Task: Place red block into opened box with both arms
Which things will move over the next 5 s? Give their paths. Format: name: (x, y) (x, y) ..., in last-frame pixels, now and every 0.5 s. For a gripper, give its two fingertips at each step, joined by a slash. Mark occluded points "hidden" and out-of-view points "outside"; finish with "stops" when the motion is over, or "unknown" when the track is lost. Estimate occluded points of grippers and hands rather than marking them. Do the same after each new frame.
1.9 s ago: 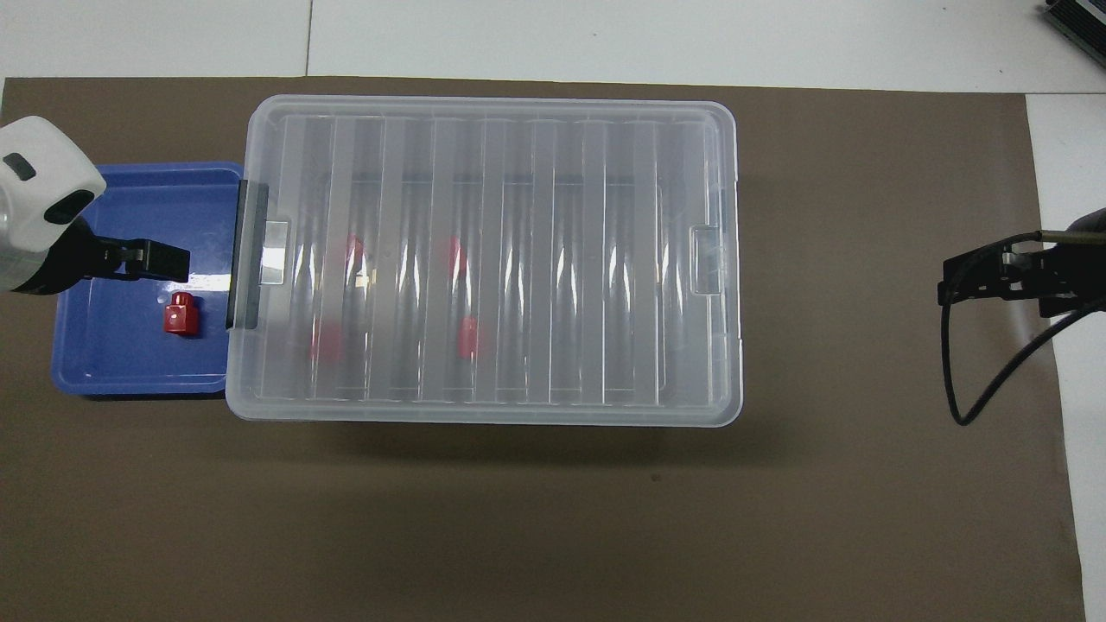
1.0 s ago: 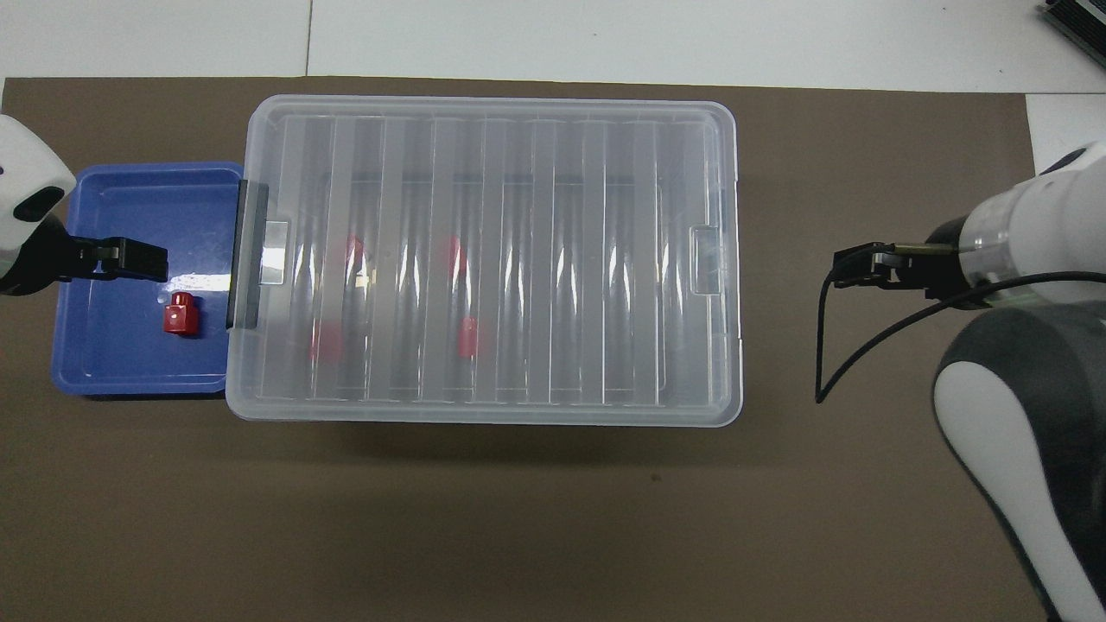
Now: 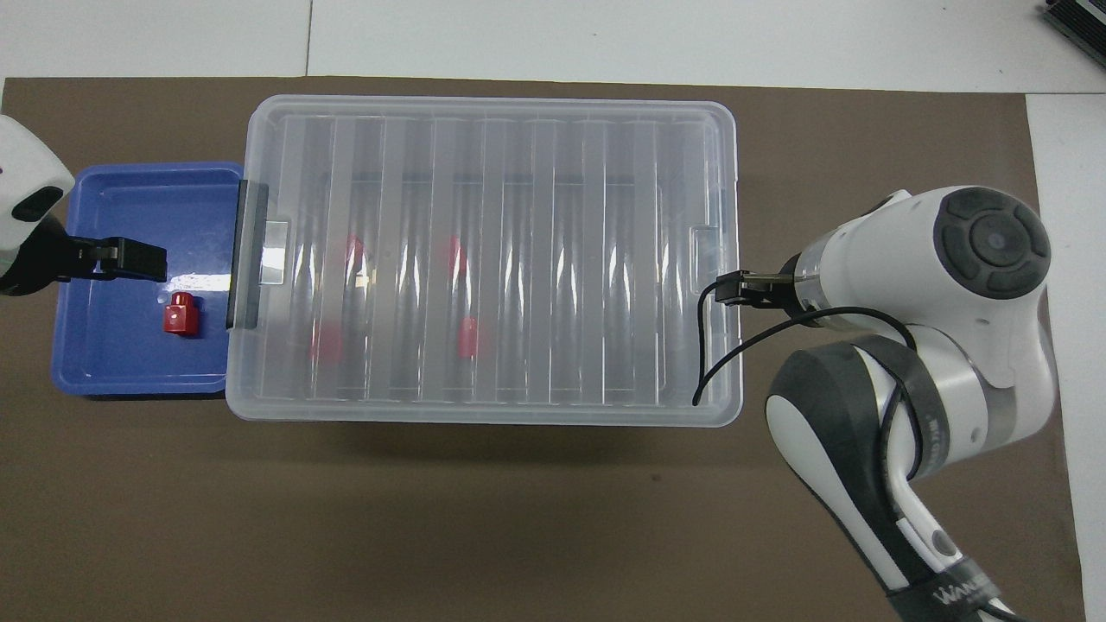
clear ribbed plastic lid: (489, 259) (492, 259) (500, 259) (541, 259) (609, 260) (670, 263) (702, 266) stops
robot's left gripper: (156, 269)/(65, 270) (156, 269)/(65, 270) (156, 269)/(65, 270) (156, 269)/(65, 270) (156, 269)/(65, 270) (156, 269)/(65, 270) (156, 269)/(65, 270) (157, 274)/(66, 275) (109, 288)/(17, 296) (166, 268)/(93, 273) (201, 300)/(139, 303)
robot's right gripper: (804, 304)/(732, 297) (801, 309)/(731, 304) (796, 308)/(728, 306) (860, 302)/(796, 307) (928, 294)/(867, 308) (969, 293)/(910, 312) (990, 292)/(930, 312) (995, 282)/(928, 304) (978, 267)/(899, 273) (1020, 261)/(927, 247) (1030, 283)/(934, 268)

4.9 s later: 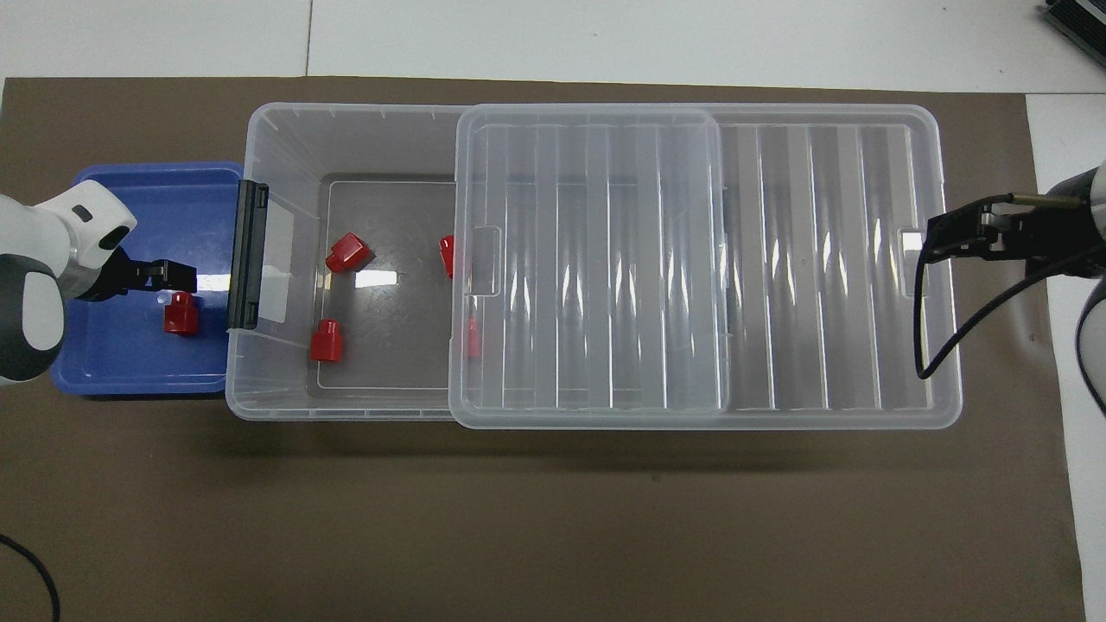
red block: (181, 314) (181, 314) (178, 318) (135, 309) (118, 298) (306, 256) (377, 267) (389, 291) (394, 303) stops
robot's left gripper: (193, 289)/(130, 292) (202, 314)/(141, 318) (189, 323)/(167, 324) (153, 310)/(127, 315) (154, 293)/(126, 303) (348, 242)/(323, 254) (393, 274)/(371, 283) (398, 297)/(378, 304) (402, 303)/(381, 311) (402, 303)/(382, 310) (416, 288)/(361, 312)
robot's right gripper: (1028, 272)/(933, 258) (1028, 298)/(933, 283) (1029, 297)/(934, 282) (1027, 296)/(932, 282) (1042, 302)/(945, 288) (1049, 306)/(954, 292) (1046, 306)/(951, 293) (1049, 287)/(956, 273) (1022, 234)/(987, 229) (989, 225)/(988, 225) (968, 240)/(967, 240)

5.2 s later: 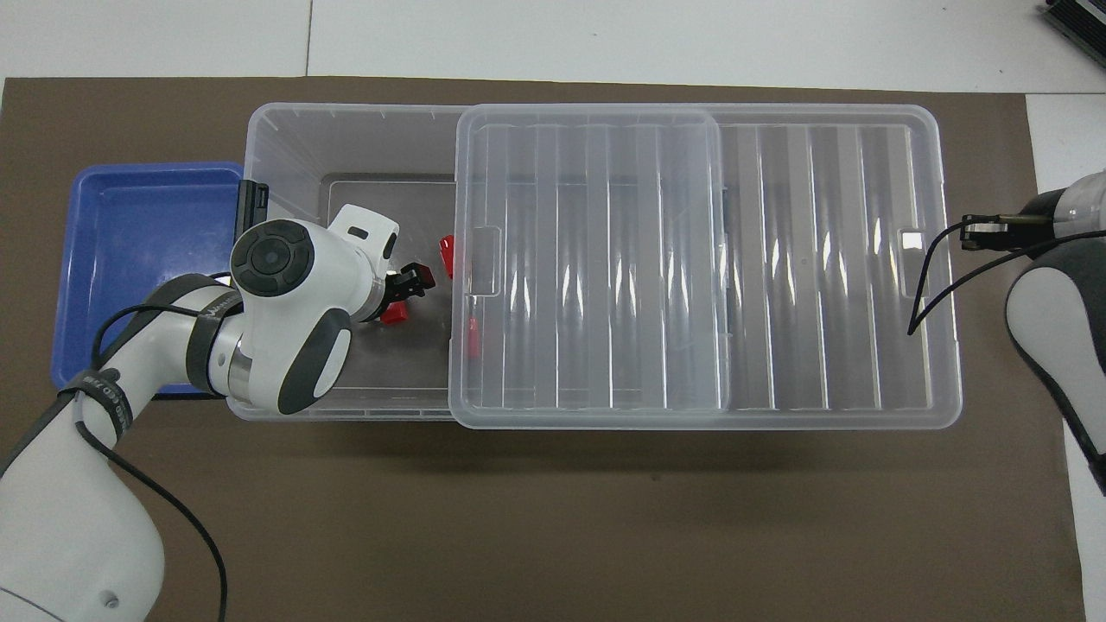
clear ribbed plastic lid: (703, 266) (703, 266) (684, 266) (621, 261) (560, 261) (518, 261) (508, 261) (499, 261) stops
robot's left gripper: (411, 282)/(354, 307) (356, 265)/(286, 287) (169, 268)/(79, 280) (138, 284)/(43, 288) (129, 291)/(32, 296) (150, 292)/(54, 293) (157, 294)/(56, 292) (169, 297)/(67, 293) (202, 302)/(104, 295) (173, 298)/(74, 295) (179, 286)/(80, 282)
robot's right gripper: (967, 242)/(966, 242) (960, 257)/(960, 257) (933, 255)/(932, 255) (873, 253)/(872, 253) (814, 260)/(813, 260) (766, 274)/(765, 274) (752, 278)/(752, 278) (752, 277)/(752, 277) (855, 273)/(822, 265) (1001, 267)/(916, 246) (1064, 277)/(969, 258)

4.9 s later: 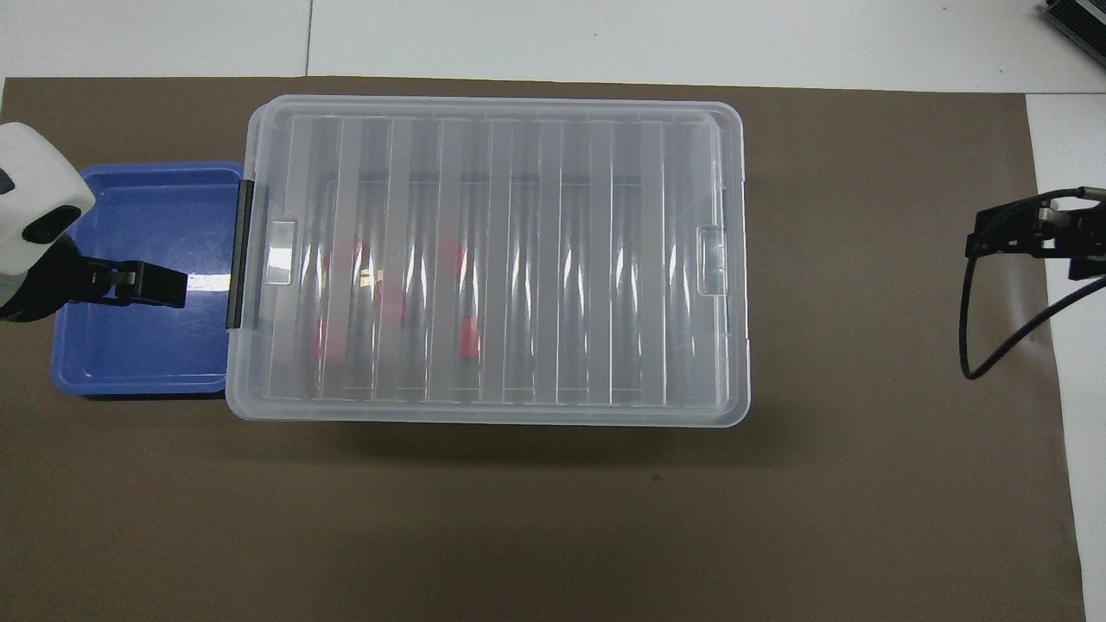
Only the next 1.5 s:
robot's left gripper: (175, 293)/(76, 290) (153, 280)/(54, 280) (137, 282)/(39, 285) (138, 288)/(41, 291)
robot's right gripper: (1071, 267)/(975, 247) (1052, 287)/(957, 270) (1045, 290)/(950, 274) (1038, 298)/(944, 283)

